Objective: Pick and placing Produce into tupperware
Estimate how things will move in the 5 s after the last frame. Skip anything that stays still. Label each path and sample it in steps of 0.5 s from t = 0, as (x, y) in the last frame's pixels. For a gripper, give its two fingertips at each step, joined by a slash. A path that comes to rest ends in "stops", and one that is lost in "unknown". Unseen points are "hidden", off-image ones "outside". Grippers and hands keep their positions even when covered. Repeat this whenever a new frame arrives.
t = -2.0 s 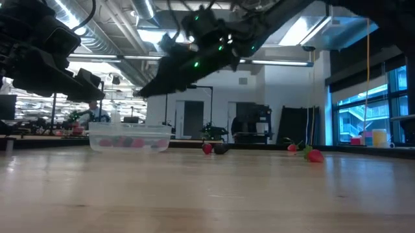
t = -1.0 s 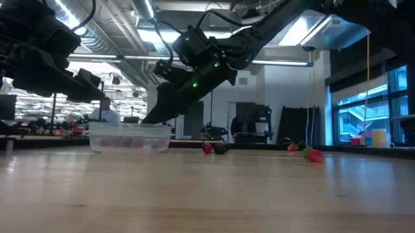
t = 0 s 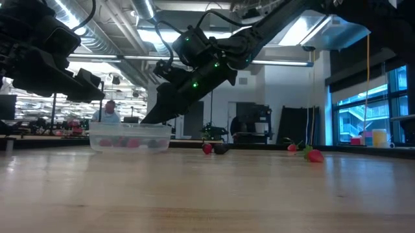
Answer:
red cherry: (207, 148) (207, 148) (207, 148) (207, 148) (207, 148) (207, 148) (206, 147) (196, 134) (181, 129) (167, 124) (152, 119)
robot's right gripper: (142, 125)/(146, 124) (169, 108)/(170, 109) (205, 128)/(205, 128) (203, 137)/(203, 136) (205, 148)/(205, 145) (205, 148)/(205, 147) (204, 154)/(204, 153) (192, 137)/(193, 136) (163, 100)/(165, 100) (150, 113)/(152, 113) (150, 121)/(151, 121)

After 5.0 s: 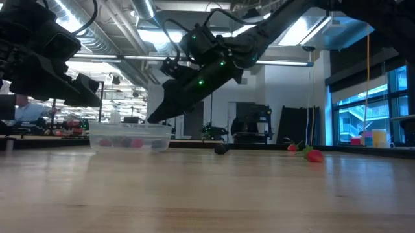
clear plastic container: (130, 138) (130, 138) (133, 135) (155, 138) (161, 139) (161, 139) (161, 139) (163, 139) (166, 139) stops
dark berry: (156, 144) (156, 144) (158, 144) (167, 144) (177, 146) (178, 146) (178, 146) (178, 146) (178, 146) (178, 146) (173, 146)
red cherry: (152, 119) (152, 135) (149, 141) (175, 144) (188, 146) (189, 146) (189, 146) (190, 146) (190, 145) (189, 145) (185, 145)
robot's left gripper: (100, 105)/(81, 99) (100, 105)/(81, 99) (100, 105)/(81, 99) (100, 105)/(81, 99) (99, 107)/(81, 99) (102, 128)/(98, 121) (108, 132)/(110, 127) (109, 140)/(114, 135) (128, 128)/(134, 126) (143, 124)/(149, 124) (143, 124)/(149, 123)
robot's right gripper: (150, 121)/(151, 121) (149, 121)/(152, 121) (152, 125)/(156, 124) (181, 117)/(182, 115) (228, 129)/(226, 127) (226, 136)/(225, 134) (225, 136)/(223, 133) (226, 136)/(224, 133) (225, 136)/(223, 133) (218, 134)/(215, 131) (210, 130)/(208, 128)

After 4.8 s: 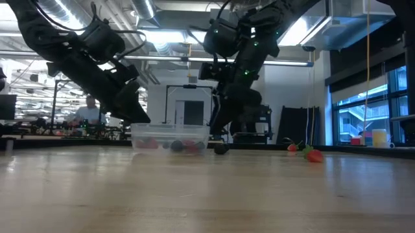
clear plastic container: (170, 139) (163, 139) stops
dark berry: (177, 146) (166, 146) (162, 146) stops
red cherry: (189, 145) (179, 145) (176, 145) stops
blackberry: (220, 149) (220, 149) (220, 149) (220, 149) (220, 149) (220, 149) (220, 149) (215, 138) (202, 111) (174, 106) (174, 126)
robot's left gripper: (143, 124)/(149, 123) (143, 124)/(149, 124) (151, 106)/(154, 102) (137, 75)/(138, 70) (125, 80)/(125, 76) (122, 89)/(122, 85) stops
robot's right gripper: (213, 132)/(210, 129) (203, 126)/(201, 124) (206, 116)/(205, 114) (215, 125)/(214, 123) (219, 139)/(218, 136) (216, 146)/(215, 144) (218, 154)/(217, 152) (220, 150)/(220, 148) (198, 114)/(198, 113) (170, 108)/(171, 108) (171, 132)/(172, 131)

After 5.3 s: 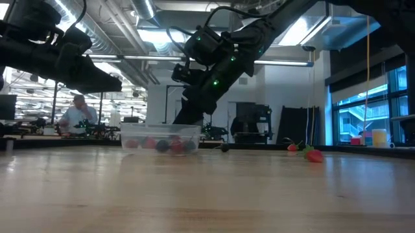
blackberry: (174, 138) (148, 142) (143, 143) stops
dark cherry: (224, 148) (224, 148) (224, 148) (224, 148) (224, 148) (224, 148) (224, 148) (225, 148) (220, 135) (208, 109) (178, 100)
robot's right gripper: (171, 131)/(172, 130) (178, 126)/(179, 124) (218, 95)/(218, 95) (224, 111)/(224, 110) (221, 124)/(221, 122) (226, 152)/(225, 149) (226, 156)/(226, 153) (226, 156)/(226, 154) (232, 137)/(232, 135) (206, 113)/(207, 112) (169, 90)/(170, 91)

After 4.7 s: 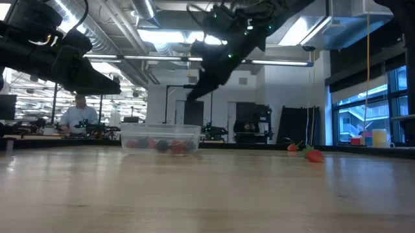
dark cherry: (191, 97) (169, 102) (170, 127) (168, 127) (168, 140) stops
robot's right gripper: (189, 100)/(189, 100) (166, 104)/(167, 104) (165, 133)/(166, 133) (164, 132)/(165, 132) (164, 132)/(165, 133) (174, 110)/(174, 113) (244, 90)/(239, 99) (317, 137)/(311, 141) (316, 154)/(306, 154) (319, 169)/(309, 166) (318, 169)/(309, 166)

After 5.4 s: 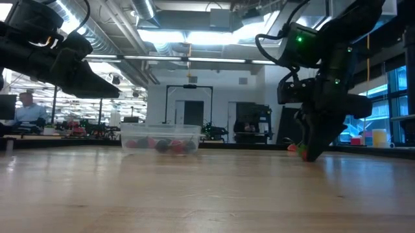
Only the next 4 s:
strawberry with green leaves: (308, 153) (303, 153) (221, 81) (169, 86) (156, 125) (156, 135) (156, 135) (156, 135) (152, 139)
robot's right gripper: (315, 169)/(311, 167) (304, 160)/(301, 159) (204, 64)/(203, 64) (162, 89)/(163, 89) (151, 136)/(152, 135) stops

